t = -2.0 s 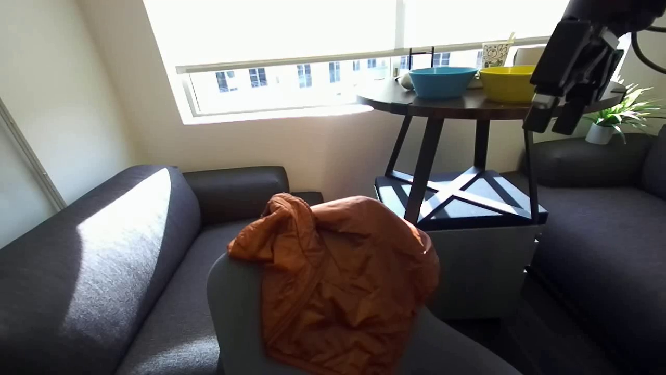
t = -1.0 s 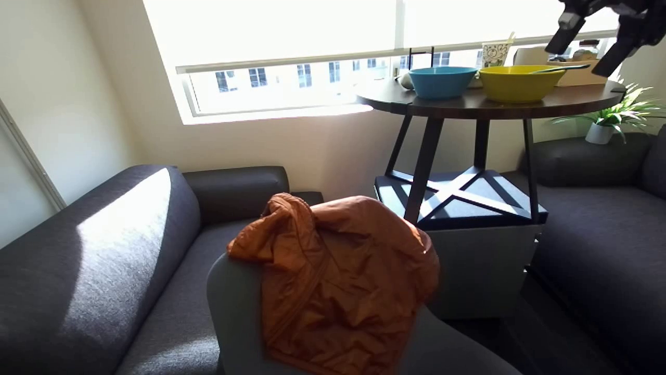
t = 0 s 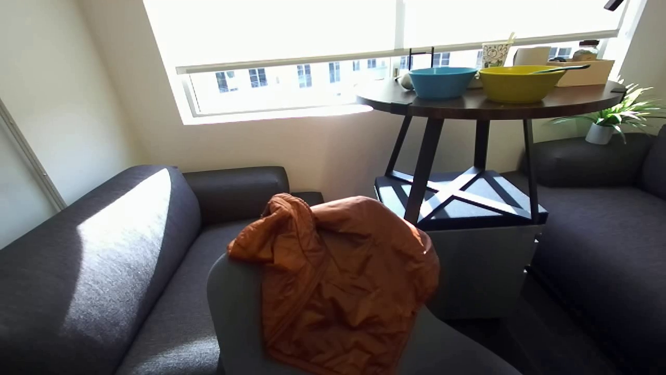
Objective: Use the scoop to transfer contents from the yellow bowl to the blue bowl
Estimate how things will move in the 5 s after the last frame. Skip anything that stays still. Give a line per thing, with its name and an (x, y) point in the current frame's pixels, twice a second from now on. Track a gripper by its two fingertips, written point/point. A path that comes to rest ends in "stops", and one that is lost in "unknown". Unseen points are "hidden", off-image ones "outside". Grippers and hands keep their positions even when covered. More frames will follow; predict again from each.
gripper: outside/(611, 11) outside/(617, 12) outside/(612, 9) (634, 51)/(587, 24) (609, 80)/(569, 54) (601, 79)/(565, 51) (583, 85)/(559, 53) (581, 86)/(561, 53) (584, 84)/(564, 50) (583, 76)/(567, 39) (578, 74)/(565, 36)

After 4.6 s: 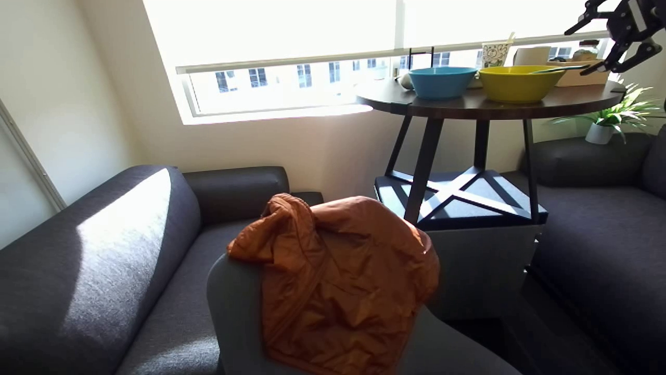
teal scoop: (541, 77) (541, 77) (541, 77) (536, 76) (532, 74) (534, 71) (538, 66) (543, 62) (540, 47) (537, 33) (540, 30)
gripper: (582, 73)/(567, 36) (577, 76)/(564, 39) (572, 81)/(558, 44) (562, 77)/(553, 50) (558, 72)/(555, 65) (560, 71)/(554, 54) (559, 67)/(555, 57) (562, 52)/(560, 48) (566, 23)/(564, 20) (565, 18)/(563, 15) (563, 9)/(560, 7)

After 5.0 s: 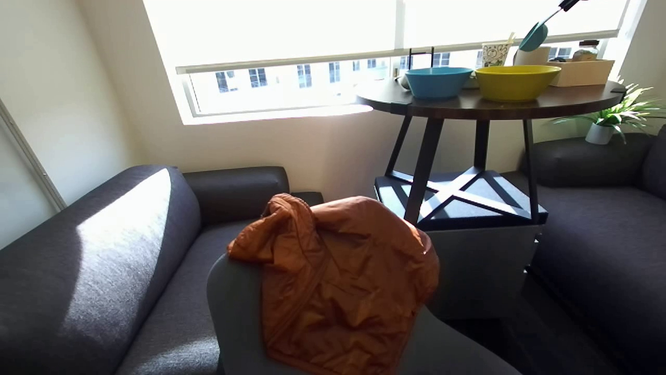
teal scoop: (540, 30) (544, 27) (539, 23) (532, 26) (533, 33) (522, 36) (510, 39) (503, 42) (505, 45) (507, 52) (514, 60)
gripper: (563, 9)/(560, 7) outside outside outside (557, 13)/(555, 13) (550, 36)/(547, 37) (531, 12)/(529, 13) (525, 20)/(523, 20) (524, 21)/(521, 21) (527, 29)/(525, 30) (530, 39)/(528, 39)

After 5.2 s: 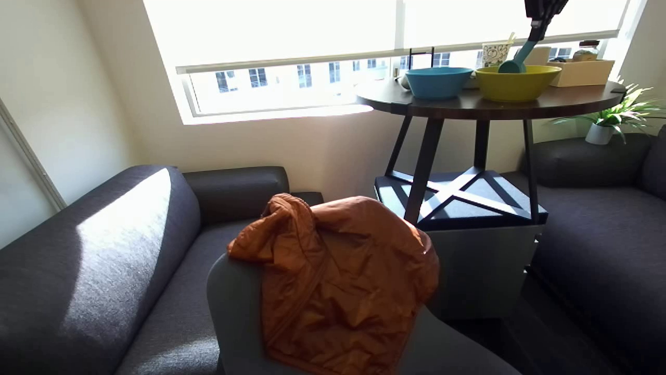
teal scoop: (518, 63) (529, 60) (531, 61) (530, 64) (526, 71) (516, 75) (505, 74) (499, 72) (498, 68) (496, 65) (500, 63)
gripper: (537, 40)/(535, 40) (547, 38)/(545, 39) (550, 30)/(547, 31) (543, 45)/(541, 46) (548, 64)/(545, 64) (533, 76)/(530, 75) (522, 73)/(519, 71) (515, 68)/(513, 65) (512, 65)/(510, 62) (510, 58)/(508, 55) (518, 57)/(516, 53)

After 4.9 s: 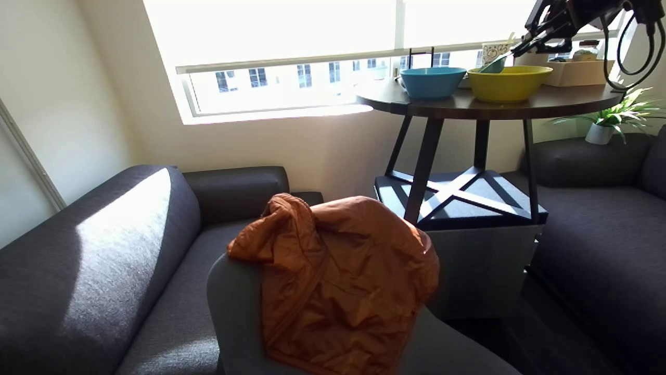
teal scoop: (498, 63) (510, 61) (510, 36) (503, 23) (499, 26) (477, 27) (460, 45) (451, 60) (451, 64) (447, 58) (448, 47)
gripper: (515, 56)/(514, 53) (534, 53)/(532, 50) (533, 32)/(533, 28) (525, 18)/(525, 14) (519, 22)/(518, 18) (492, 20)/(491, 17) (471, 40)/(470, 37) (471, 53)/(469, 51) (472, 61)/(470, 60) (467, 58)/(465, 57) (470, 43)/(468, 43)

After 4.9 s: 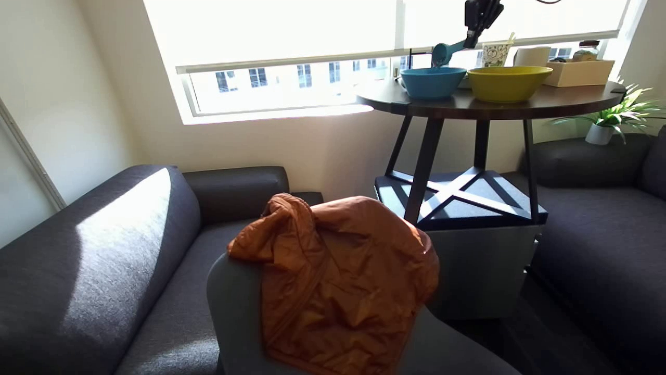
teal scoop: (448, 51) (448, 36) (446, 30) (444, 27) (471, 17) (500, 19) (517, 29) (530, 41) (527, 57) (530, 63) (524, 75)
gripper: (470, 48)/(468, 48) (471, 31)/(470, 32) (469, 26)/(467, 27) (465, 25)/(464, 26) (497, 14)/(496, 12) (533, 11)/(532, 9) (552, 16)/(551, 13) (570, 27)/(569, 24) (563, 44)/(562, 42) (562, 51)/(560, 49) (568, 60)/(562, 53)

